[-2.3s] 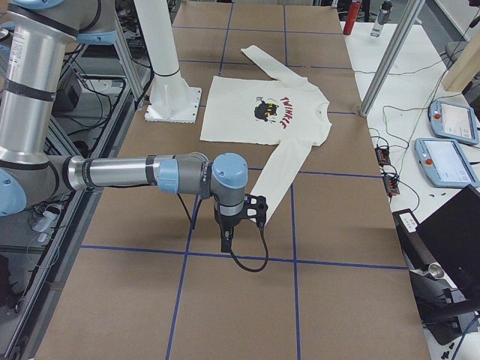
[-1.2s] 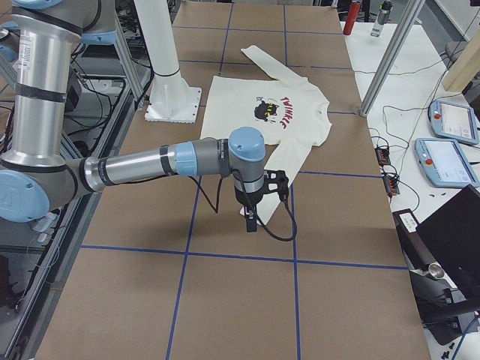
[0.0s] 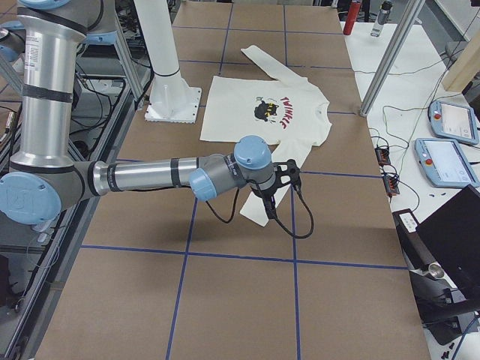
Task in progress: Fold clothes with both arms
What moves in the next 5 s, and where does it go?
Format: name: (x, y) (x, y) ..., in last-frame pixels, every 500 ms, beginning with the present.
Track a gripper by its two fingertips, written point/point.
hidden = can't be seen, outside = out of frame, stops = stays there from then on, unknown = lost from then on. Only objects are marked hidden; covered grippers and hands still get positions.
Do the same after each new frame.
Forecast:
robot's right gripper: (269, 190)/(274, 214) (271, 205)/(273, 227) (264, 212)/(265, 226) (264, 214)/(265, 227) (263, 216)/(264, 228) (264, 216)/(265, 227) (266, 220)/(266, 222) (268, 218)/(268, 218) (272, 201)/(272, 201) (284, 168)/(284, 168) (303, 119)/(303, 120)

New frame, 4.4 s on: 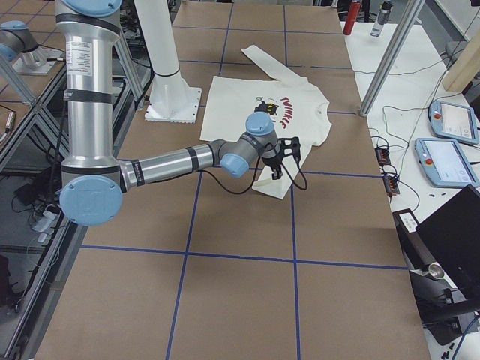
cream long-sleeve printed shirt: (270, 117) (269, 113) (268, 109) stops
robot's left gripper: outside outside outside outside outside outside outside outside (269, 14)/(262, 18) (258, 32)/(250, 38) (249, 42)/(241, 48)
robot's right gripper: (278, 179)/(278, 179) (300, 134)/(300, 134) (308, 86)/(308, 86) (304, 68)/(304, 68) (295, 71)/(295, 71) (293, 66)/(293, 67) (300, 55)/(298, 64) (316, 61)/(315, 72) (316, 90)/(320, 104) (308, 120)/(317, 136) (301, 129)/(310, 147)

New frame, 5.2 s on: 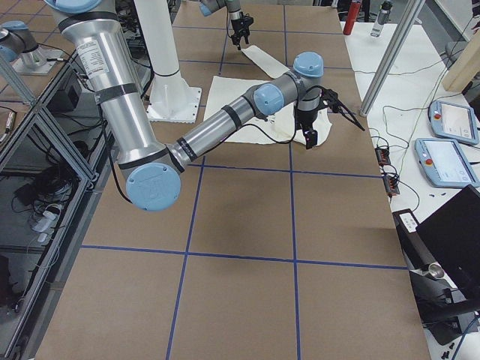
robot's left gripper: (247, 44)/(240, 50) (246, 48)/(241, 51) (245, 50)/(244, 50) (253, 47)/(253, 47) (278, 47)/(278, 47) (296, 50)/(296, 50) (306, 77)/(306, 77) (295, 104)/(295, 105) (289, 111)/(288, 115) (289, 98)/(284, 107) (283, 73)/(275, 81)
robot's right gripper: (299, 130)/(309, 148) (298, 131)/(307, 149) (297, 132)/(306, 149) (297, 135)/(305, 153) (297, 136)/(305, 154) (298, 137)/(306, 156) (299, 138)/(307, 157) (299, 139)/(307, 157) (299, 139)/(307, 157) (299, 134)/(307, 152) (291, 123)/(295, 141)

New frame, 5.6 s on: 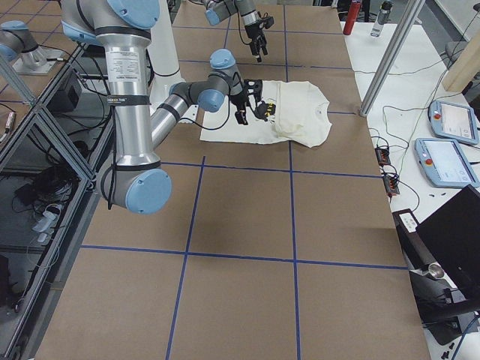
robot's left gripper: (268, 57)/(262, 63) (244, 62)/(241, 66) (225, 71)/(226, 73) (217, 75)/(218, 77) (214, 76)/(215, 79) (214, 77)/(215, 79) (214, 78)/(214, 79) (214, 78)/(214, 78) stops
robot's right gripper: (253, 108)/(251, 125) (228, 105)/(222, 122) (218, 111)/(211, 128) (217, 112)/(210, 129) (217, 112)/(210, 129) (217, 112)/(210, 129) (217, 112)/(210, 129) (217, 115)/(210, 132) (214, 122)/(206, 134) (206, 125)/(198, 135) (205, 129)/(197, 138)

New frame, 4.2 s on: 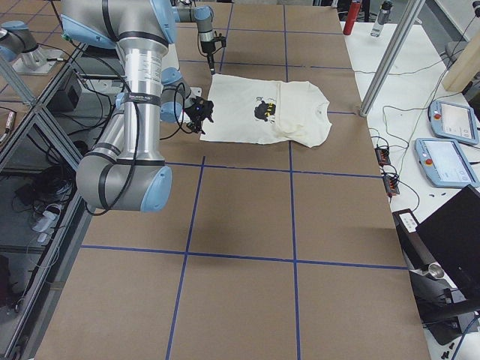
cream long-sleeve printed shirt: (265, 111) (265, 111) (265, 111) (265, 110) (265, 110) (265, 110) (260, 107) (254, 102) (252, 100) (259, 102) (266, 104)
robot's left gripper: (213, 75)/(213, 75) (213, 75)/(213, 75) (213, 74)/(213, 74) (213, 74)/(213, 74) (213, 74)/(213, 74) (213, 74)/(213, 74) (212, 71)/(212, 71) (200, 44)/(200, 44) (208, 35)/(208, 35) (242, 40)/(242, 40) (266, 44)/(266, 44)
robot's right gripper: (211, 123)/(203, 134) (205, 127)/(197, 137) (205, 131)/(198, 140) (206, 134)/(199, 142) (206, 135)/(200, 143) (204, 139)/(203, 140) (206, 133)/(206, 133) (197, 107)/(196, 107) (206, 94)/(206, 94) (239, 90)/(239, 91) (272, 102)/(272, 102)

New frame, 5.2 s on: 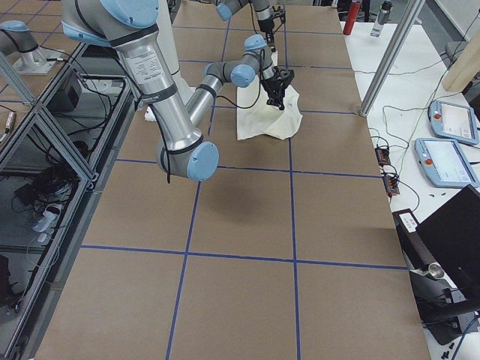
robot's left gripper: (272, 49)/(272, 49) (280, 66)/(280, 66) (281, 70)/(281, 70) (281, 70)/(281, 70) (279, 63)/(278, 69) (261, 62)/(259, 69) (246, 74)/(245, 77) (242, 76)/(241, 80) (241, 78)/(240, 81) (241, 79)/(240, 79) (246, 71)/(246, 71)
robot's right gripper: (279, 107)/(279, 107) (292, 125)/(292, 125) (294, 131)/(293, 132) (293, 132)/(293, 132) (293, 120)/(290, 129) (291, 114)/(289, 129) stops

